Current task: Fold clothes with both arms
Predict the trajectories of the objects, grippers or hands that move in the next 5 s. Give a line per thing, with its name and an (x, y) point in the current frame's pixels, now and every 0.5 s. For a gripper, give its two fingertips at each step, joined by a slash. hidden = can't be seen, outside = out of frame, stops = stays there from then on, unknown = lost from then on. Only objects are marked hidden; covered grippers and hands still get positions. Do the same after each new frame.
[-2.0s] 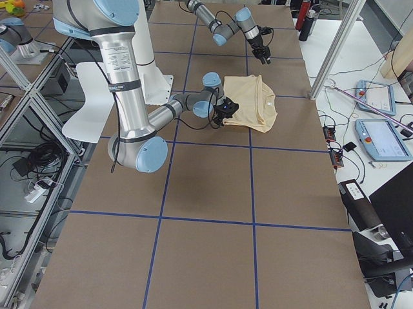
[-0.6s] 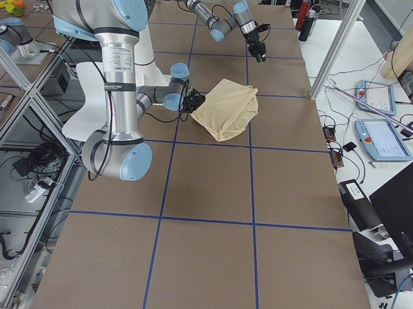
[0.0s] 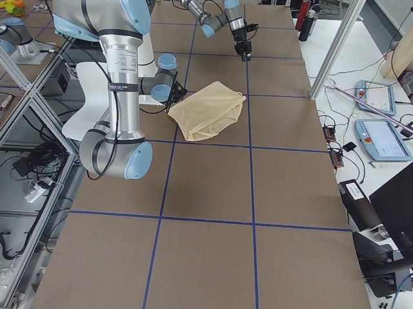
pale yellow shirt: (208, 111) (208, 111) (208, 111) (208, 111) (208, 111) (208, 111) (216, 107) (226, 102) (234, 98) stops
robot's left gripper: (244, 62)/(249, 61) (228, 69)/(233, 70) (218, 76)/(223, 78) (214, 80)/(219, 82) (214, 81)/(218, 83) (214, 83)/(218, 84) (219, 83)/(219, 83) (240, 77)/(240, 77) (266, 78)/(266, 78) (266, 75)/(270, 76) (255, 63)/(259, 64)
robot's right gripper: (170, 102)/(167, 105) (182, 94)/(171, 103) (216, 94)/(204, 104) (227, 97)/(215, 108) (230, 101)/(219, 111) (230, 101)/(219, 111) (231, 101)/(219, 111) (231, 101)/(219, 112) (231, 101)/(219, 111) (233, 94)/(222, 105) (221, 87)/(214, 99)

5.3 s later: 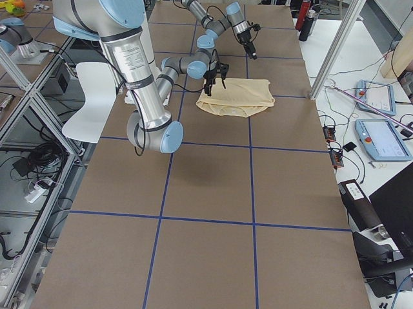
robot's right gripper: (213, 85)/(210, 96) (204, 92)/(206, 97) (205, 99)/(206, 100) (204, 96)/(208, 101) (203, 98)/(206, 102) (205, 100)/(205, 100) (200, 105)/(200, 105) (198, 107)/(198, 107) (201, 100)/(200, 107) (204, 101)/(199, 107) (203, 104)/(198, 110)

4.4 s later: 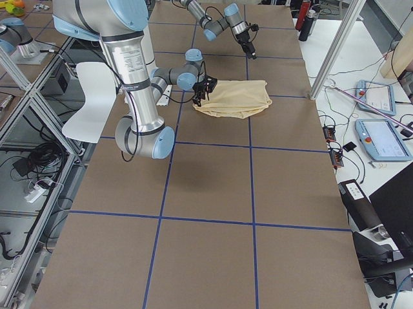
robot's left gripper: (250, 59)/(255, 60) (250, 59)/(255, 60) (250, 59)/(255, 60) (250, 59)/(255, 59) (250, 59)/(255, 59) (246, 61)/(253, 59) (227, 67)/(236, 64) (210, 74)/(219, 72) (203, 79)/(211, 78) (203, 80)/(209, 80) (205, 81)/(205, 81)

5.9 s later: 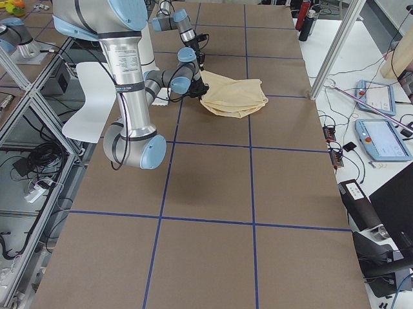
pale yellow shirt: (232, 95) (235, 96) (238, 97) (242, 97) (243, 97) (245, 97) stops
robot's left gripper: (202, 71)/(203, 71) (205, 68)/(205, 68) (225, 65)/(226, 65) (242, 65)/(242, 65) (252, 70)/(252, 70) (256, 74)/(256, 74) (258, 76)/(259, 76) (260, 76)/(261, 76) (264, 70)/(269, 69) (264, 66)/(269, 66) (256, 53)/(258, 54)
robot's right gripper: (201, 100)/(200, 100) (202, 97)/(202, 97) (226, 98)/(225, 98) (241, 99)/(241, 99) (249, 100)/(248, 100) (253, 102)/(252, 102) (257, 104)/(256, 104) (260, 102)/(260, 102) (273, 100)/(263, 102) (277, 97)/(262, 103) (281, 115)/(269, 126)

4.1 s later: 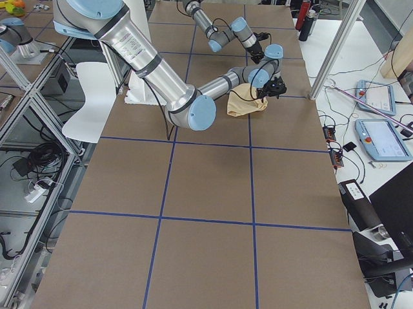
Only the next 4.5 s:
robot's left gripper: (265, 69)/(270, 68) (261, 63)/(266, 63) (254, 47)/(255, 49) (252, 22)/(250, 26) outside/(249, 3) outside outside outside stops
robot's right gripper: (276, 98)/(262, 102) (277, 99)/(263, 106) (283, 125)/(272, 138) (282, 159)/(277, 177) (272, 181)/(271, 202) (265, 186)/(266, 208) (261, 183)/(262, 205) (253, 178)/(254, 199) (248, 179)/(249, 200) (247, 180)/(247, 201)

